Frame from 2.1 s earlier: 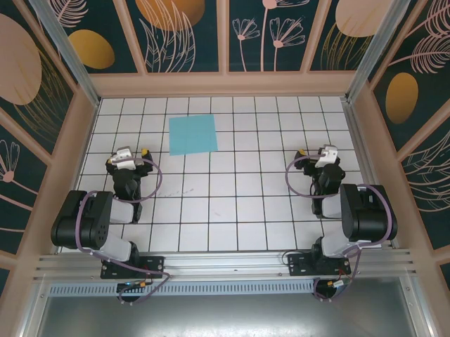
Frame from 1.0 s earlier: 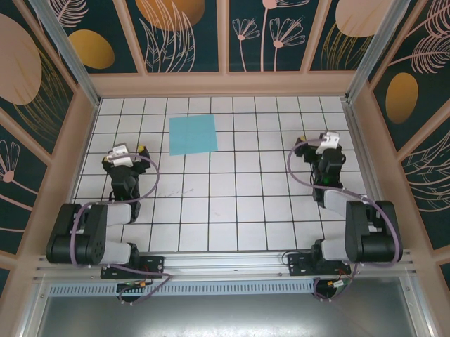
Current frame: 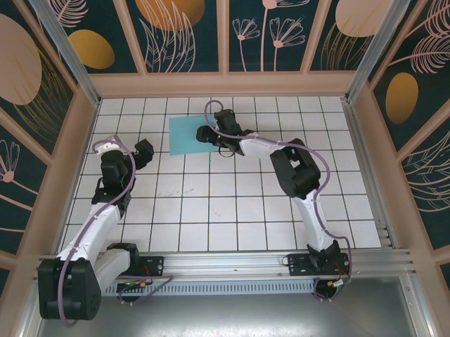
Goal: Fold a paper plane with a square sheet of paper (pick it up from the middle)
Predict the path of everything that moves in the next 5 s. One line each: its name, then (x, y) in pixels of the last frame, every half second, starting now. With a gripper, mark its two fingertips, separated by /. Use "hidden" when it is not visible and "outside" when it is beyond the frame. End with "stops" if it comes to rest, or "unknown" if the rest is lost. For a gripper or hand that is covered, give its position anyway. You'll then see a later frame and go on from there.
light blue paper sheet: (193, 135) (193, 135) (233, 156) (238, 166) (244, 176) (248, 185) stops
robot's left gripper: (125, 155)/(144, 142) (126, 158)/(146, 145) (129, 160)/(148, 148) (133, 161)/(152, 150) (134, 161)/(153, 150) (138, 161)/(156, 150) (139, 162)/(157, 151) (140, 162)/(158, 151) (141, 162)/(159, 152) stops
robot's right gripper: (200, 135)/(215, 138) (198, 139)/(212, 141) (239, 161)/(254, 160) (233, 145)/(252, 146) (233, 157)/(252, 158) (234, 180)/(256, 180) (236, 182)/(260, 182) (240, 183)/(258, 183) (239, 181)/(260, 182) (239, 172)/(261, 174) (242, 175)/(260, 176)

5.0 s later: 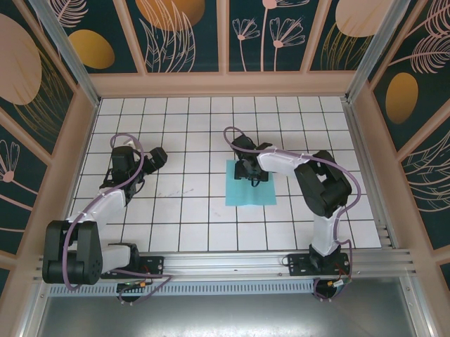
light blue paper sheet: (250, 183) (240, 180) (231, 178) (222, 176) (222, 178) (226, 183) (225, 185) stops
robot's left gripper: (144, 163)/(162, 153) (157, 164)/(171, 154) (189, 175)/(196, 166) (208, 182)/(212, 175) (212, 177)/(213, 176) (219, 176)/(220, 176) (218, 180)/(219, 180) (215, 184)/(215, 184) (204, 177)/(214, 171) (191, 177)/(208, 168) (190, 177)/(207, 168)
robot's right gripper: (242, 175)/(260, 176) (230, 171)/(235, 173) (224, 165)/(227, 168) (225, 166)/(227, 169) (225, 168)/(228, 172) (230, 171)/(241, 179) (229, 178)/(240, 183) (229, 182)/(236, 185) stops

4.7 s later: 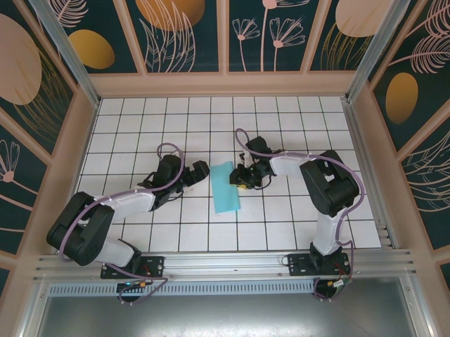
robot's left gripper: (189, 177)/(206, 168) (194, 176)/(210, 168) (209, 179)/(216, 176) (216, 183)/(221, 181) (215, 184)/(219, 182) (215, 184)/(216, 184) stops
robot's right gripper: (231, 185)/(237, 187) (231, 185)/(237, 187) (231, 185)/(237, 187) (231, 185)/(237, 187) (230, 184)/(237, 186) (227, 171)/(237, 173) (225, 181)/(225, 181) (228, 181)/(228, 181) (241, 177)/(241, 177) (227, 176)/(227, 176) (232, 168)/(232, 168)

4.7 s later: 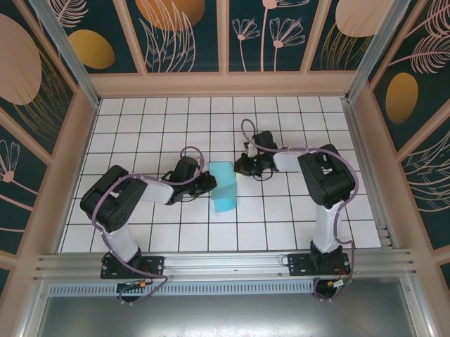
robot's left gripper: (214, 185)/(215, 184) (214, 185)/(215, 184) (214, 185)/(215, 184) (214, 185)/(215, 184) (214, 185)/(215, 184) (214, 185)/(215, 184) (213, 185)/(214, 185) (212, 185)/(215, 184) (205, 190)/(213, 185) (214, 187)/(216, 185) (220, 181)/(221, 181)
robot's right gripper: (234, 170)/(234, 170) (226, 171)/(226, 171) (237, 160)/(237, 160) (228, 174)/(228, 174) (227, 186)/(227, 186) (229, 188)/(229, 188) (233, 182)/(239, 183) (231, 187)/(237, 187) (231, 187)/(237, 188) (232, 186)/(239, 188) (243, 174)/(253, 179)

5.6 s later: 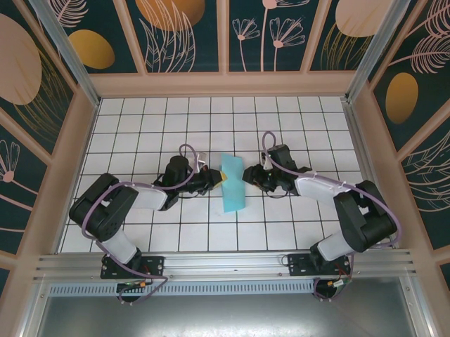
robot's left gripper: (225, 178)/(226, 178) (229, 176)/(230, 176) (227, 179)/(227, 179) (225, 179)/(225, 179) (224, 184)/(224, 183) (220, 186)/(223, 184) (215, 182)/(219, 180) (223, 184)/(225, 183) (223, 188)/(225, 187) stops
robot's right gripper: (243, 178)/(250, 182) (240, 186)/(244, 188) (249, 181)/(256, 185) (242, 184)/(250, 189) (239, 188)/(247, 191) (241, 190)/(248, 193) (241, 191)/(248, 193) (241, 192)/(248, 193) (242, 192)/(248, 193) (238, 190)/(248, 192) (237, 196)/(246, 198)

